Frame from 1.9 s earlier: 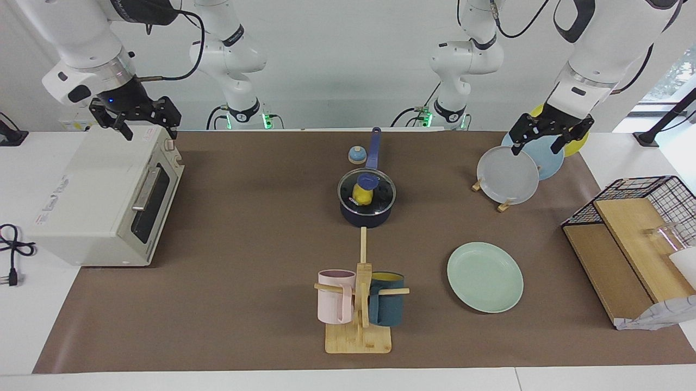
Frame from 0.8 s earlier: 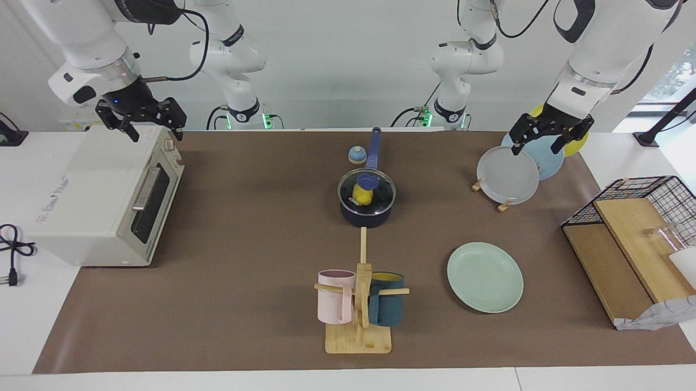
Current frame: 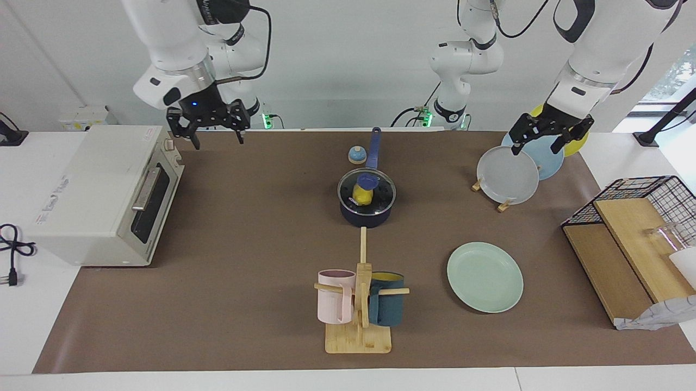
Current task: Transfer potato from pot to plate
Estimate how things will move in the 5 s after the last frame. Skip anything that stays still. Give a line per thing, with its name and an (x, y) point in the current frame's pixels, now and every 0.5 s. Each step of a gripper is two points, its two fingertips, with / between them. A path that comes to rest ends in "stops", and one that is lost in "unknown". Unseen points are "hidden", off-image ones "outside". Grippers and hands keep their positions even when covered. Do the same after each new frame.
glass lid with blue knob: (367, 191) (367, 191) (367, 191) (367, 191) (367, 191) (367, 191) (367, 191) (350, 196) (248, 212) (225, 220) (212, 228)
robot's left gripper: (519, 153)/(556, 151) (519, 153)/(556, 151) (519, 153)/(556, 151) (519, 153)/(556, 151) (519, 153)/(556, 151) (519, 153)/(556, 151) (519, 153)/(556, 150) (502, 152)/(540, 151) (393, 155)/(426, 153) (353, 182)/(382, 182) (349, 189)/(377, 188)
robot's right gripper: (200, 146)/(240, 142) (306, 167)/(342, 163) (346, 176)/(378, 172) (355, 179)/(384, 172) (353, 183)/(382, 176) (355, 187)/(380, 180) (358, 187)/(377, 181) (322, 193)/(345, 188) (234, 207)/(257, 201) (202, 220)/(225, 213) (198, 223)/(220, 217)

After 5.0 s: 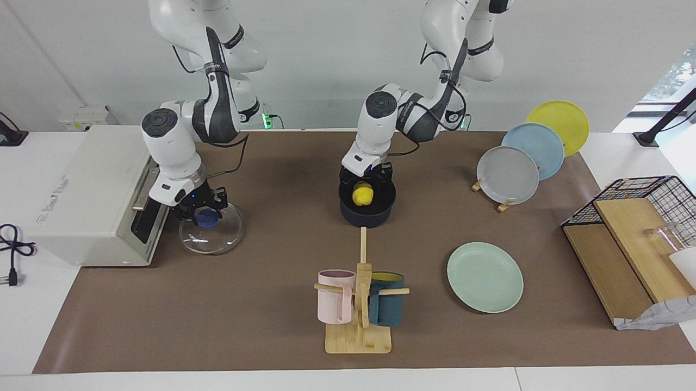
yellow potato: (362, 193) (362, 193) (361, 195) (362, 195) (376, 189) (443, 206) (488, 243) (491, 267) (485, 267) stops
robot's left gripper: (349, 189)/(377, 188) (347, 193)/(374, 191) (348, 195)/(373, 192) (351, 196)/(369, 194) (363, 189)/(382, 186) (433, 197)/(454, 192) (490, 242)/(510, 238) (484, 266)/(503, 262) (478, 266)/(497, 263) (494, 256)/(525, 251) (528, 166)/(562, 160)
robot's right gripper: (198, 223)/(219, 217) (197, 224)/(218, 218) (187, 217)/(219, 208) (161, 180)/(200, 175) (141, 155)/(182, 153) (139, 153)/(181, 151) (133, 145)/(175, 144) stops

